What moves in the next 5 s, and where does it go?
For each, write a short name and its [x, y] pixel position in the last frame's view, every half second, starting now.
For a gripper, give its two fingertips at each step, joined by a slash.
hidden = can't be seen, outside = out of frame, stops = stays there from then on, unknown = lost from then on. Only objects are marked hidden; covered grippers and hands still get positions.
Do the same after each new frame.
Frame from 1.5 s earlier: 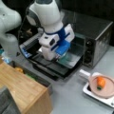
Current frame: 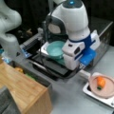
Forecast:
gripper: [80, 69]/[91, 59] [86, 69]/[98, 60] [90, 73]/[103, 64] [93, 76]/[107, 68] [94, 79]/[109, 71] [97, 80]/[111, 73] [96, 81]/[111, 74] [95, 82]/[109, 76] [95, 83]/[109, 76] [94, 84]/[108, 77] [93, 85]/[107, 79]

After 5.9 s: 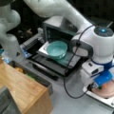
orange toy carrot: [101, 83] [101, 83] [102, 84] [103, 83] [104, 81] [103, 80] [101, 78] [100, 74] [98, 71] [96, 70] [94, 66]
gripper: [94, 85]/[107, 78] [94, 85]/[107, 78] [98, 83]/[103, 80] [98, 83]/[104, 80] [98, 81]/[104, 78] [97, 80]/[102, 77] [95, 78]/[100, 74] [93, 74]/[98, 71] [93, 71]/[98, 68] [93, 68]/[100, 67] [91, 64]/[99, 64]

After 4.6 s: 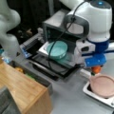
orange toy carrot: [96, 70] [93, 65] [86, 63] [73, 58] [65, 54] [57, 51] [52, 47] [50, 45] [50, 44] [53, 44] [54, 44]
gripper: [93, 67]/[100, 67] [91, 63]/[98, 63] [84, 60]/[91, 61] [72, 56]/[78, 58] [61, 52]/[66, 54] [54, 49]/[59, 51] [52, 45]/[57, 47] [50, 43]/[55, 45] [50, 42]/[54, 44] [53, 43]/[58, 44] [54, 43]/[59, 44]

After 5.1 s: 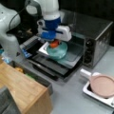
orange toy carrot: [54, 44] [59, 52] [59, 54] stops
gripper: [54, 43]/[59, 44] [54, 43]/[60, 45] [52, 43]/[62, 45] [52, 43]/[63, 46] [51, 45]/[63, 46] [48, 44]/[62, 42] [46, 46]/[60, 43] [46, 49]/[60, 43] [50, 52]/[61, 44] [53, 53]/[63, 45] [55, 53]/[65, 44]

